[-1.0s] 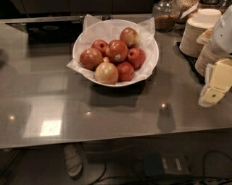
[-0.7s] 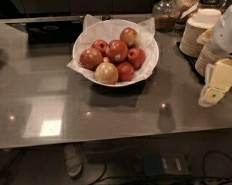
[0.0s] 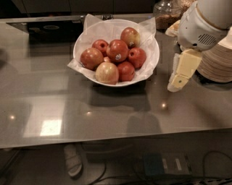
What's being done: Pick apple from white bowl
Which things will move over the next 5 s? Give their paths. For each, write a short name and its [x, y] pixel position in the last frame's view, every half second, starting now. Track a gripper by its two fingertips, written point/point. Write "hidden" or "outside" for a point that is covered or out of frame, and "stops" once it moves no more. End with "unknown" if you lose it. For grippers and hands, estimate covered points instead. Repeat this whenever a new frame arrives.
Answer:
robot gripper: [171, 90]/[166, 33] [157, 83]/[151, 27] [142, 76]/[136, 21] [142, 75]/[135, 22] [140, 71]/[132, 22] [135, 68]/[127, 25] [129, 65]/[121, 27] [125, 63]/[116, 29] [120, 62]/[110, 30] [118, 66]/[107, 36] [118, 70]/[105, 42]

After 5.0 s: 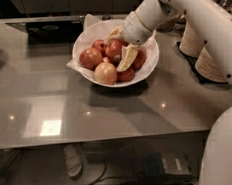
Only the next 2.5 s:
red apple with sticker: [116, 51] [116, 51] [116, 52] [116, 52] [119, 48] [125, 43]
robot gripper: [118, 70]/[105, 42] [117, 69]/[105, 46] [113, 65]/[105, 49] [113, 65]/[105, 49] [116, 63]/[109, 45] [121, 59]/[114, 39]

